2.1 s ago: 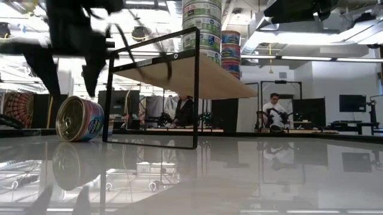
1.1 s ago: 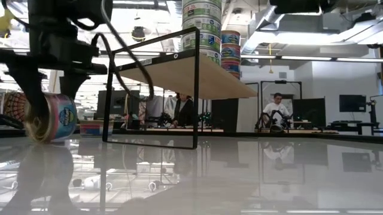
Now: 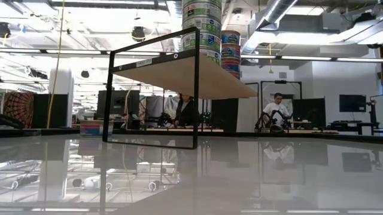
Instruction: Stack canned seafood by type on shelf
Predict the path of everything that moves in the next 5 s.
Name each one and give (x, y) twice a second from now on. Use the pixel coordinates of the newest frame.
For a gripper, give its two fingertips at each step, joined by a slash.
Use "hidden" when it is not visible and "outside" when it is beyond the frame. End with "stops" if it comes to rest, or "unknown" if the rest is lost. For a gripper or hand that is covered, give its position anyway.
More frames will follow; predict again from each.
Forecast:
robot's left gripper: outside outside outside outside (199, 4)/outside (202, 8)/outside (202, 13)/(202, 0) (203, 14)/(203, 1) (204, 8)/outside outside outside
robot's right gripper: outside outside outside outside outside outside/(256, 3) outside/(252, 9) outside/(252, 9) outside/(240, 1) outside/(226, 3) outside

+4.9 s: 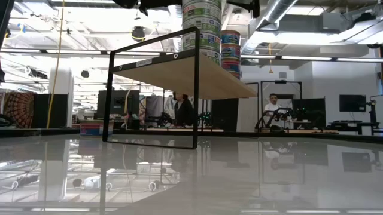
robot's left gripper: outside outside outside (206, 5)/outside outside outside (196, 9)/outside (196, 10)/outside (193, 11)/outside (176, 23)/(181, 5) (171, 21)/(176, 3)
robot's right gripper: outside/(225, 0) outside/(217, 3) outside outside (229, 4)/(233, 18) (226, 15)/(230, 29) (227, 17)/(230, 31) (226, 16)/(230, 32) (226, 17)/(232, 36) (230, 16)/(236, 35) (232, 19)/(239, 37)

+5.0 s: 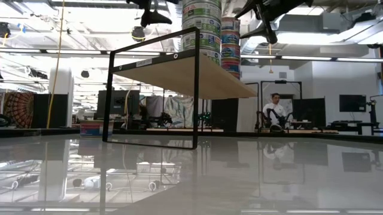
pink and blue seafood can: (96, 128) (96, 128) (96, 128) (96, 128) (75, 128) (69, 128) stops
robot's left gripper: (171, 21)/(176, 3) (151, 41)/(155, 27) (111, 92)/(120, 89) (104, 113)/(115, 113) (90, 120)/(101, 118) (78, 101)/(89, 101) (69, 111)/(80, 116) (50, 119)/(60, 120) (50, 101)/(58, 99) (60, 86)/(50, 79) (65, 100)/(53, 103)
robot's right gripper: (232, 19)/(239, 37) (253, 3)/(261, 21) outside/(264, 15) outside/(259, 8) outside/(257, 4) outside outside outside outside outside outside

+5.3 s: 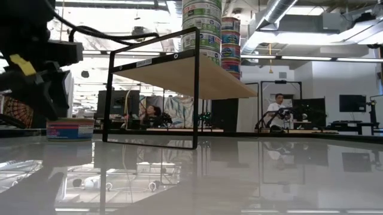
pink and blue seafood can: (70, 129) (70, 129) (66, 129) (62, 130) (60, 130) (56, 130) (57, 128) (48, 120) (39, 116) stops
robot's left gripper: (65, 107)/(55, 116) (64, 118)/(57, 125) (54, 121)/(48, 124) (51, 123)/(45, 126) (46, 121)/(46, 122) (39, 120)/(39, 120) (38, 120)/(37, 120) (30, 123)/(30, 123) (17, 108)/(17, 108) (16, 52)/(2, 42) (63, 66)/(40, 53)

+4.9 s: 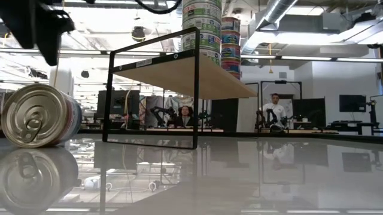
pink and blue seafood can: (41, 116) (43, 116) (36, 115) (62, 22) hidden hidden hidden hidden (223, 8) stops
robot's left gripper: (53, 63)/(30, 48) (64, 95)/(42, 87) (47, 106)/(30, 99) (48, 34)/(32, 4) outside outside outside (204, 4)/outside (213, 8)/outside (215, 15)/(216, 2) (217, 15)/(218, 2)
robot's right gripper: outside outside outside outside outside outside outside outside/(255, 5) (244, 4)/(253, 19) (242, 4)/(249, 19) (240, 2)/(247, 18)

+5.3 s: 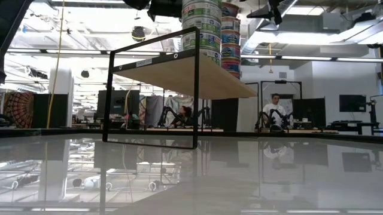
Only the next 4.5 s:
robot's left gripper: (217, 16)/(218, 2) (216, 19)/(218, 1) (216, 16)/outside (214, 12)/outside (214, 10)/outside (212, 8)/outside (209, 9)/outside (208, 9)/outside (208, 9)/outside (201, 1)/outside
robot's right gripper: (239, 1)/(246, 17) (239, 1)/(246, 16) (239, 1)/(246, 16) outside/(243, 11) (229, 6)/(234, 21) (231, 9)/(237, 23) (231, 10)/(237, 24) (232, 10)/(238, 24) (232, 6)/(238, 20) outside/(239, 9)

